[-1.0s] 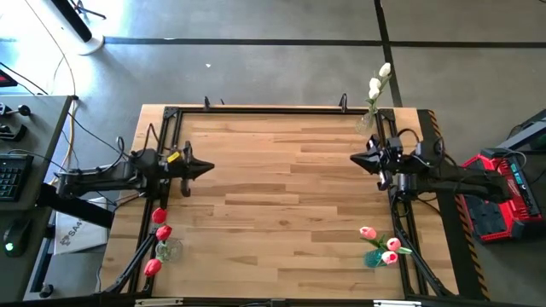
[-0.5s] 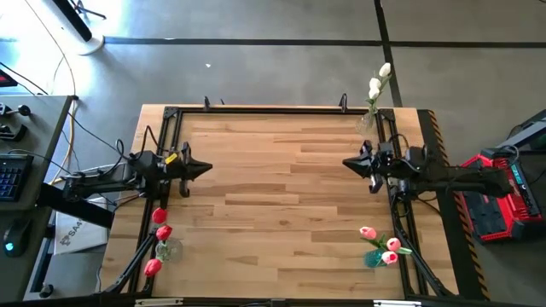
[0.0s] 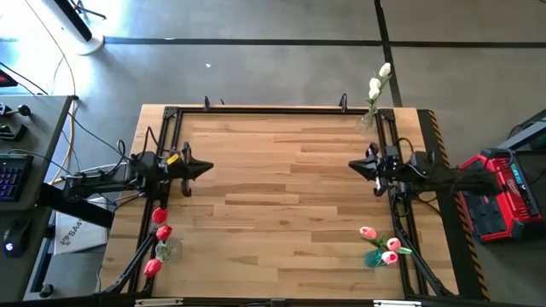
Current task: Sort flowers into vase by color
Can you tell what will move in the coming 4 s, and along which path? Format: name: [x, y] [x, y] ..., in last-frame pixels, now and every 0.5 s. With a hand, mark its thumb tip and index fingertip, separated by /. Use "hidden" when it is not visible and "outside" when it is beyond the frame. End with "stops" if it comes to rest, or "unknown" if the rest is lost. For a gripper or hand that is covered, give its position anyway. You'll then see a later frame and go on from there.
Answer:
human hand: outside outside outside outside outside outside [0, 253]/[11, 240] [0, 242]/[12, 227] [0, 242]/[9, 226]

